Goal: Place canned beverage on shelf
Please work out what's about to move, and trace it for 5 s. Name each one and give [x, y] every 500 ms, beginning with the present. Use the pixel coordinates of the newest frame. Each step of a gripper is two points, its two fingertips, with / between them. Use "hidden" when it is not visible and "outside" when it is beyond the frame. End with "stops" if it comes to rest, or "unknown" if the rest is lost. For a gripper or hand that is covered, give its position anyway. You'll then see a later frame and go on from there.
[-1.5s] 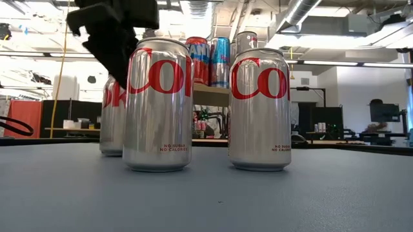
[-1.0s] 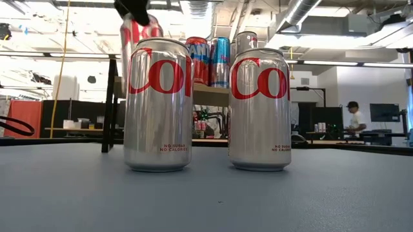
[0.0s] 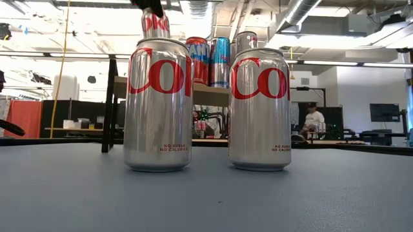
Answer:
robot's left gripper: [161, 16]/[164, 10] [159, 36]/[164, 31] [160, 50]/[163, 47] [162, 53]/[165, 50] [162, 54]/[165, 50] [162, 54]/[166, 50] [162, 54]/[165, 51] [163, 39]/[167, 34] outside outside outside

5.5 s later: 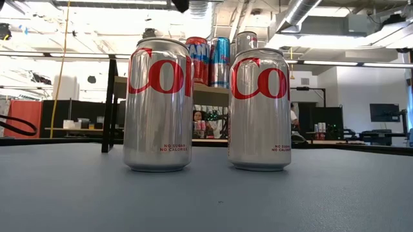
silver Diet Coke can: [159, 104] [159, 104] [158, 104] [154, 104] [151, 102] [137, 21] [157, 4] [164, 20] [160, 33] [155, 44] [150, 55]
robot's left gripper: [190, 2]/outside [200, 18]/outside [198, 54]/[158, 31] [188, 71]/[141, 50] [182, 77]/[139, 63] outside outside [173, 8]/outside [163, 19]/[158, 8] [158, 32]/[155, 24] [156, 45]/[154, 35]

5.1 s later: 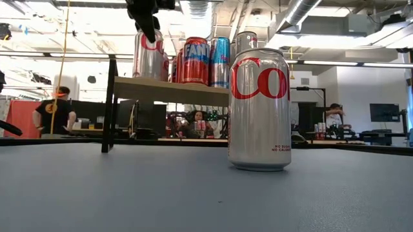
robot's left gripper: [158, 45]/[156, 35] [163, 30]/[163, 22] outside outside outside outside outside outside outside outside outside
robot's right gripper: outside outside outside outside outside [141, 13]/[153, 8] [141, 41]/[151, 28] [142, 45]/[155, 32] [152, 21]/[156, 16] [161, 25]/[161, 24] [166, 35]/[166, 35]

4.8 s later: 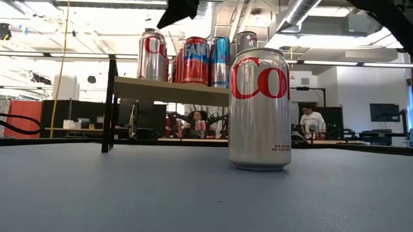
silver Diet Coke can: [152, 59] [160, 56] [169, 55] [169, 55] [169, 55] [169, 55] [169, 55] [169, 55] [168, 57] [166, 59] [165, 59]
robot's left gripper: outside outside outside outside outside [200, 21]/[201, 20] [181, 30]/[181, 30] [179, 35]/[179, 35] [174, 41]/[174, 41] [169, 40]/[169, 40] [177, 36]/[177, 36]
robot's right gripper: [161, 28]/[161, 28] [163, 30]/[163, 30] outside outside outside outside outside outside outside outside outside

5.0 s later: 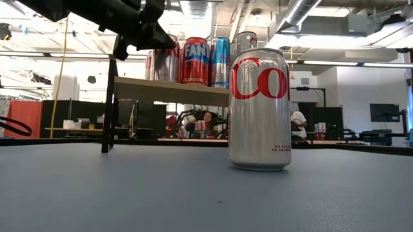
robot's left gripper: [177, 36]/[177, 36] [175, 40]/[175, 40] [170, 42]/[170, 42] [177, 36]/[177, 36] [180, 36]/[180, 36] [182, 43]/[182, 43] [176, 48]/[176, 48] [171, 48]/[171, 48] [170, 48]/[170, 48] [171, 46]/[171, 46] [191, 3]/[191, 3]

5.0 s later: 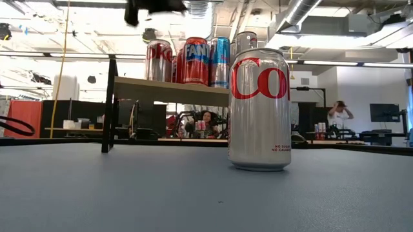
silver Diet Coke can: [259, 110] [259, 110] [259, 110] [259, 110] [259, 110] [257, 110] [256, 110] [222, 72] [188, 35] [165, 106] [162, 134]
robot's left gripper: [191, 3]/[191, 3] outside outside outside outside outside outside outside outside outside outside
robot's right gripper: outside outside outside [269, 35]/[240, 47] [269, 59]/[238, 67] [277, 76]/[244, 82] [252, 71]/[247, 80] [213, 8]/[217, 26] outside/[196, 10] outside outside

